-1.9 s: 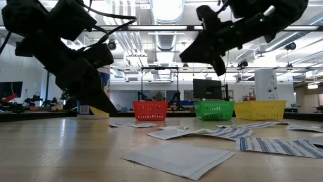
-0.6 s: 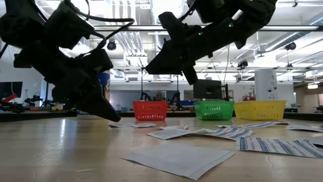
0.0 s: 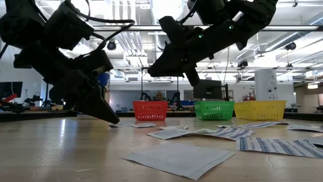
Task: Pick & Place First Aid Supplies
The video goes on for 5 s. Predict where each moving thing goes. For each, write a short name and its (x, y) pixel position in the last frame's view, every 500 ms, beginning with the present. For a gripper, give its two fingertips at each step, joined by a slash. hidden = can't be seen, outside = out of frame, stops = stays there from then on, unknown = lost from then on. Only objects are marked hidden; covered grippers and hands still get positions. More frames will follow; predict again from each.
small white wipe packet: (122, 125) (124, 125) (125, 124) (126, 124) (128, 123) (130, 123) (131, 122) (131, 121) (132, 120) (135, 112) (154, 98)
robot's left gripper: (117, 119)/(116, 119) (114, 128)/(114, 128) (112, 132)/(112, 132) (115, 130)/(114, 130) (116, 128)/(116, 129) (117, 128)/(117, 128) (118, 128)/(118, 128) (120, 126)/(120, 127) (124, 123)/(123, 123) (128, 107)/(128, 107) (127, 94)/(127, 93)
robot's right gripper: (149, 72)/(150, 75) (150, 76)/(152, 78) (152, 81)/(156, 86) (140, 89)/(145, 93) (135, 104)/(140, 108) (131, 119)/(137, 122) (130, 119)/(136, 123) (130, 120)/(133, 122) (131, 120)/(131, 120) (133, 115)/(134, 115) (152, 98)/(152, 98)

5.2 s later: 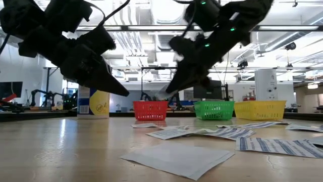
small white wipe packet: (165, 93) (194, 82) (206, 91) (208, 100) (210, 108) (210, 112) stops
robot's left gripper: (127, 92)/(127, 92) (128, 92)/(128, 92) (129, 91)/(129, 91) (131, 92)/(131, 92) (131, 93)/(131, 92) (130, 93)/(130, 93) (127, 93)/(127, 92) (129, 94)/(128, 93) (136, 104)/(136, 103) (137, 123)/(137, 123) (133, 135)/(132, 135)
robot's right gripper: (166, 92)/(166, 92) (196, 80)/(196, 80) (206, 89)/(206, 89) (207, 100)/(207, 100) (207, 100)/(207, 100) (206, 98)/(210, 100) (196, 83)/(199, 86) (196, 74)/(198, 77) (186, 65)/(188, 69) (167, 77)/(169, 80) (164, 95)/(166, 97)

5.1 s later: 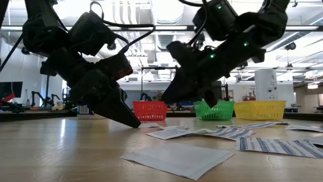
small white wipe packet: (146, 125) (146, 125) (147, 124) (149, 121) (151, 118) (160, 109) (170, 99) (187, 87) (203, 84) (213, 93) (215, 101)
robot's left gripper: (132, 136)/(132, 137) (131, 138)/(130, 138) (131, 138)/(130, 138) (131, 138)/(131, 138) (132, 136)/(132, 137) (133, 126)/(133, 126) (131, 117)/(131, 117) (133, 114)/(133, 114) stops
robot's right gripper: (162, 99)/(165, 102) (150, 113)/(156, 116) (148, 119)/(154, 123) (143, 115)/(149, 121) (147, 118)/(150, 121) (149, 119)/(149, 119) (167, 96)/(167, 96) (185, 83)/(185, 83) (201, 83)/(201, 83) (213, 95)/(213, 95) (213, 99)/(214, 99)

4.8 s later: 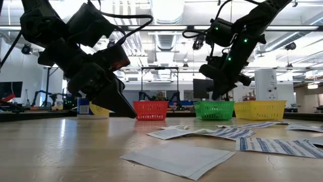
small white wipe packet: (215, 99) (215, 104) (215, 110) (215, 114) stops
blue-striped bandage packet: (257, 125) (257, 125) (257, 125) (257, 125) (257, 125) (257, 125) (257, 125) (257, 125) (256, 125) (253, 124) (245, 118)
small pale printed packet: (227, 126) (227, 126) (227, 126) (227, 126) (227, 126) (227, 126) (227, 126) (227, 126) (226, 126) (222, 126) (220, 127)
robot's left gripper: (134, 114)/(134, 114) (136, 111)/(136, 111) (138, 109)/(137, 109) (152, 93)/(151, 92) (165, 76)/(164, 75) (168, 73)/(168, 72) (160, 84)/(159, 84) (159, 85)/(159, 84) (158, 86)/(158, 85) (152, 95)/(151, 95) (143, 105)/(142, 105)
robot's right gripper: (213, 99)/(214, 99) (213, 97)/(217, 98) (217, 82)/(221, 85) (230, 77)/(231, 80) (260, 102)/(262, 104) (271, 119)/(274, 120) (270, 121)/(274, 123) (270, 123)/(277, 126) (270, 126)/(274, 129) (272, 127)/(272, 127) (264, 119)/(264, 119)

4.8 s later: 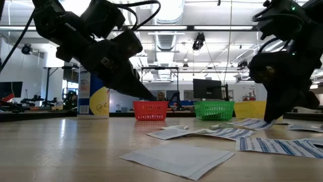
blue-striped bandage packet: (252, 123) (235, 109) (219, 95) (207, 78) (201, 60) (193, 47) (190, 44) (185, 41) (183, 44) (177, 57) (172, 70)
robot's left gripper: (151, 96)/(151, 95) (141, 100)/(141, 100) (151, 88)/(151, 87) (159, 78)/(157, 73) (162, 65)/(160, 57) (169, 46)/(166, 35) (175, 40)/(173, 30) (175, 41)/(173, 31) (175, 38)/(175, 37) (174, 42)/(174, 42) (170, 65)/(170, 65)
robot's right gripper: (268, 123)/(268, 123) (256, 110)/(256, 110) (236, 86)/(236, 86) (222, 62)/(222, 62) (220, 44)/(220, 44) (213, 31)/(213, 31) (209, 29)/(209, 29) (203, 25)/(203, 25) (202, 26)/(202, 26) (198, 29)/(199, 35) (216, 36)/(217, 44)

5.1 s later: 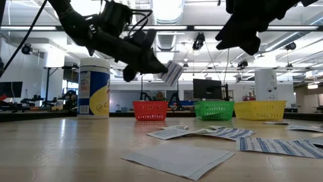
blue-striped bandage packet: (171, 73) (160, 84) (151, 94) (152, 102) (151, 111) stops
robot's left gripper: (166, 70)/(166, 70) (151, 80)/(151, 80) (147, 92)/(147, 92) (147, 97)/(149, 96) (148, 91)/(150, 90) (164, 74)/(166, 72) (159, 77)/(159, 75) (156, 95)/(155, 94) (163, 109)/(163, 109) (160, 124)/(160, 124) (158, 134)/(158, 134)
robot's right gripper: (217, 40)/(218, 47) (218, 45)/(219, 51) (218, 44)/(218, 50) (218, 45)/(218, 50) (218, 45)/(218, 49) (219, 47)/(219, 51) (214, 67)/(215, 71) (203, 89)/(205, 92) (191, 96)/(193, 99) (189, 98)/(191, 101) (183, 96)/(188, 102)

